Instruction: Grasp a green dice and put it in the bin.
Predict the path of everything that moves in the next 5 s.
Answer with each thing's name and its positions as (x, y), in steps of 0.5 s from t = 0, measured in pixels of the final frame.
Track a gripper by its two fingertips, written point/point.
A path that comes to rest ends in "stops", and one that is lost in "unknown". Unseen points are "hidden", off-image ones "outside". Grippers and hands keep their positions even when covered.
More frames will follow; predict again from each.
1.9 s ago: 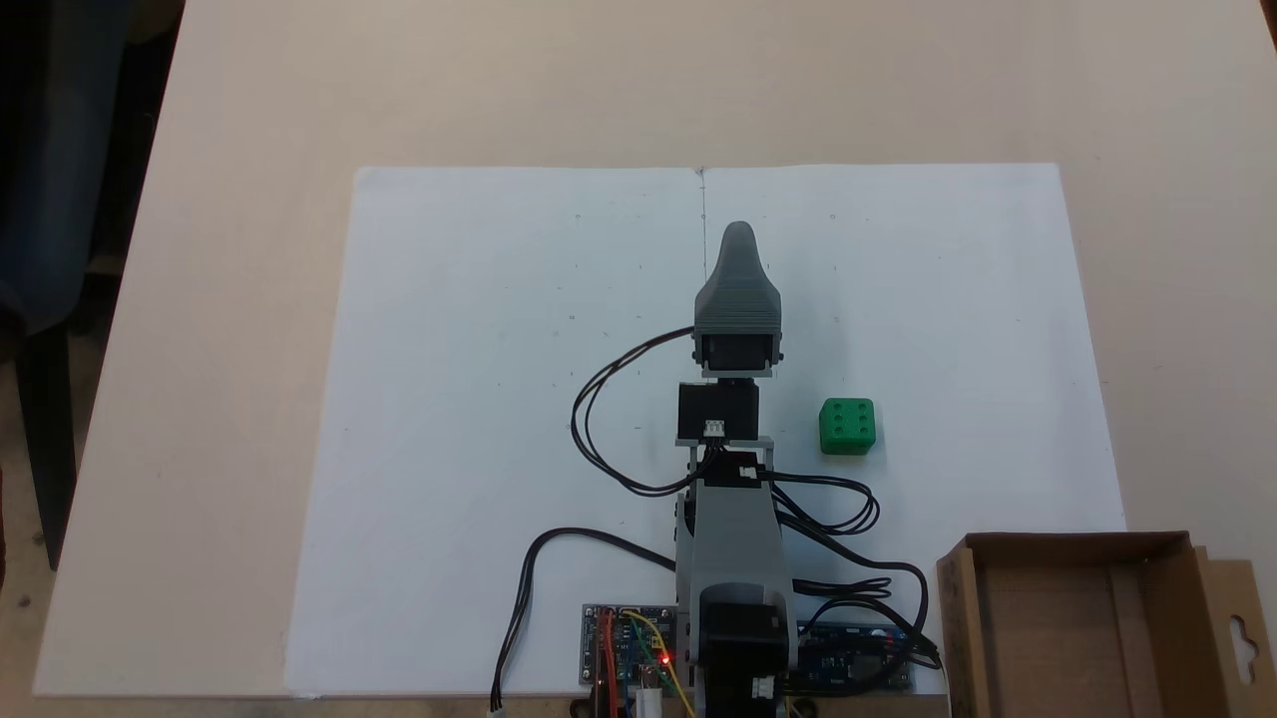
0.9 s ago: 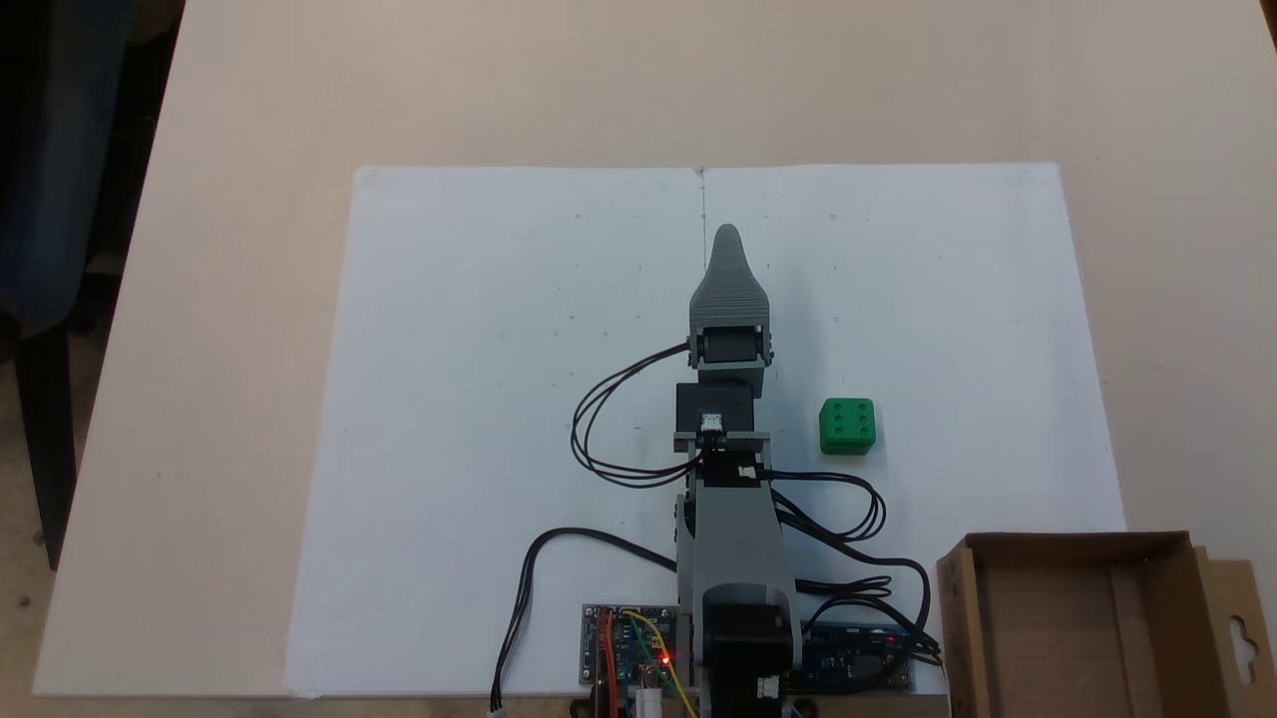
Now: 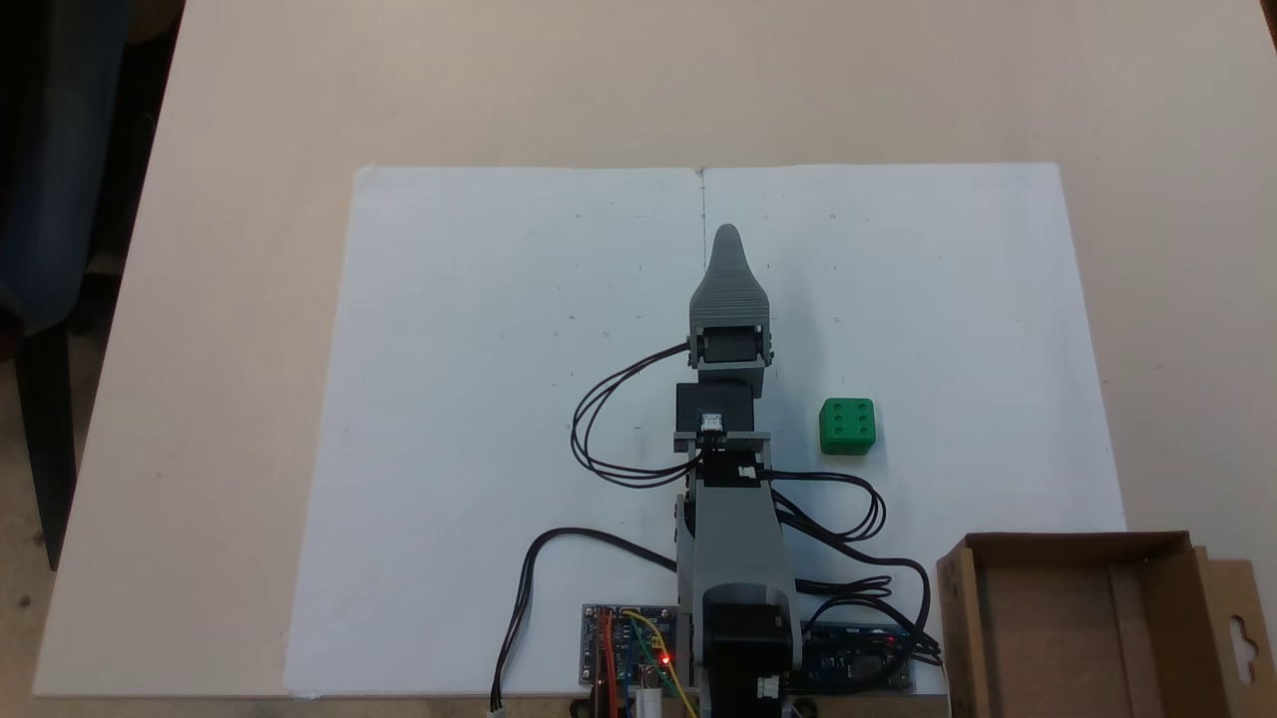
grey robot gripper: (726, 227)/(728, 237) (721, 227)/(723, 237) (729, 224)/(729, 234) (762, 238)/(761, 248) (826, 300)/(822, 311) (860, 387)/(854, 395) (859, 416)/(851, 423) (858, 445)/(849, 452) (860, 448)/(850, 455) (864, 426)/(852, 435) (870, 421)/(848, 437)

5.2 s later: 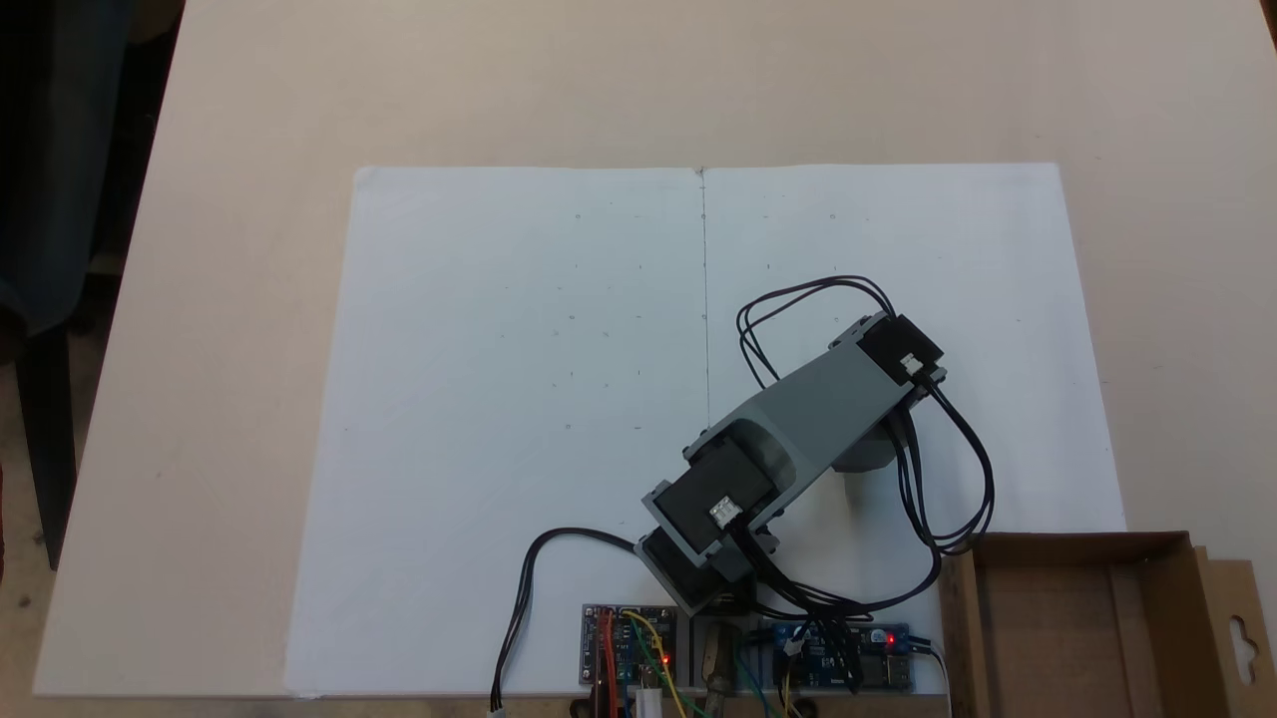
grey robot gripper: (874, 417)/(844, 439) (878, 415)/(842, 441) (874, 415)/(832, 447) (871, 415)/(832, 443) (868, 415)/(832, 439) (900, 404)/(866, 427) (1050, 361)/(1014, 381) (1085, 475)/(1044, 483) (1120, 589)/(1075, 584) (1188, 602)/(1105, 596) (1243, 506)/(1180, 515)

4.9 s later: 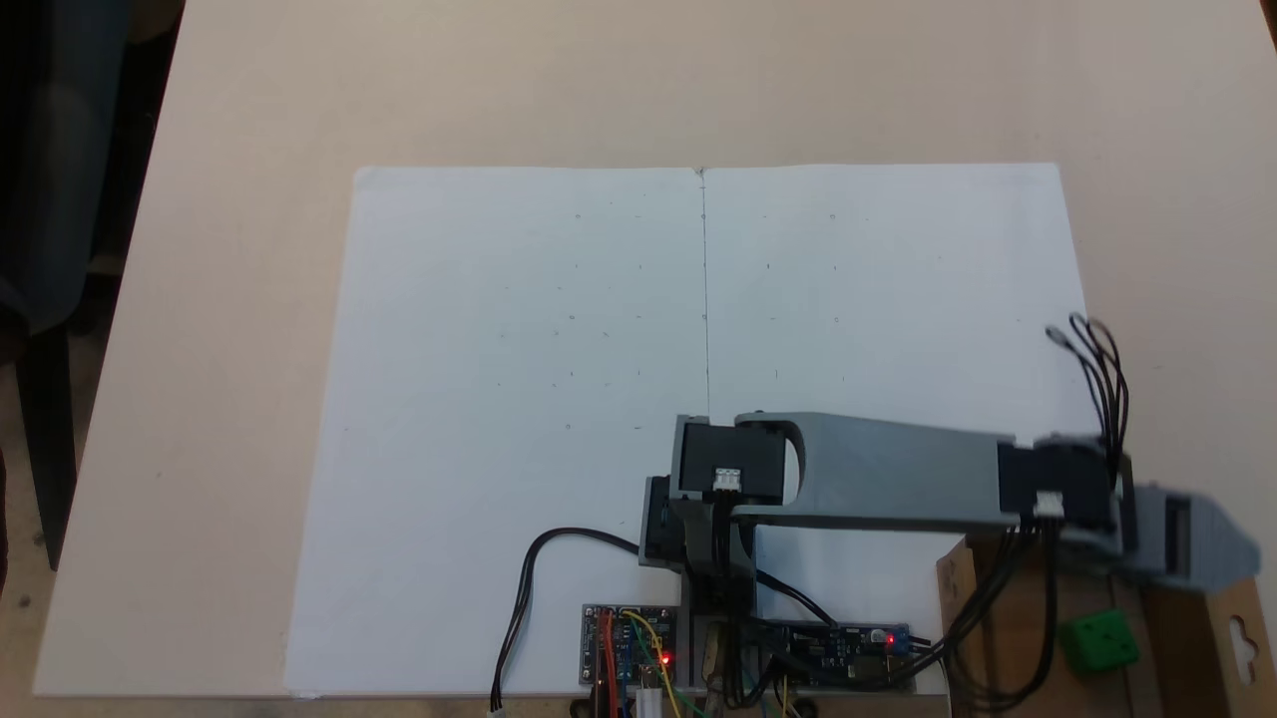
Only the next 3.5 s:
grey robot gripper: (1257, 560)/(1189, 564) (1185, 289)/(1145, 315) (922, 139)/(910, 167) (769, 213)/(765, 227) (752, 243)/(750, 253) (746, 245)/(746, 255) (732, 223)/(732, 233) (739, 219)/(739, 229)

